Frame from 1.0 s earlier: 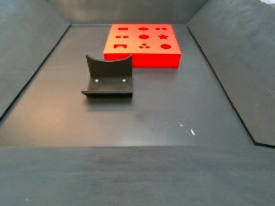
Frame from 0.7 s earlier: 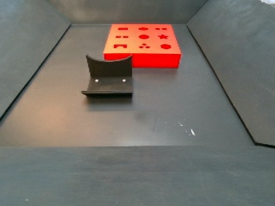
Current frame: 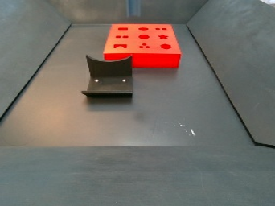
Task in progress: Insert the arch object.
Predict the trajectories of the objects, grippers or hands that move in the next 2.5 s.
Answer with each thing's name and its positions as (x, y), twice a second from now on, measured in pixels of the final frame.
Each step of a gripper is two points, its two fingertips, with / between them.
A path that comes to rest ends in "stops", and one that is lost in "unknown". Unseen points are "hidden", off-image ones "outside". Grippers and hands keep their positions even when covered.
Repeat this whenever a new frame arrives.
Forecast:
blue arch peg: (134, 2) (120, 15) (116, 22) (118, 25) (120, 29) (122, 33)
robot gripper: outside (110, 9)/(128, 9) (107, 17)/(124, 17) (109, 21)/(126, 21) (112, 25)/(128, 25) (114, 29)/(130, 29)

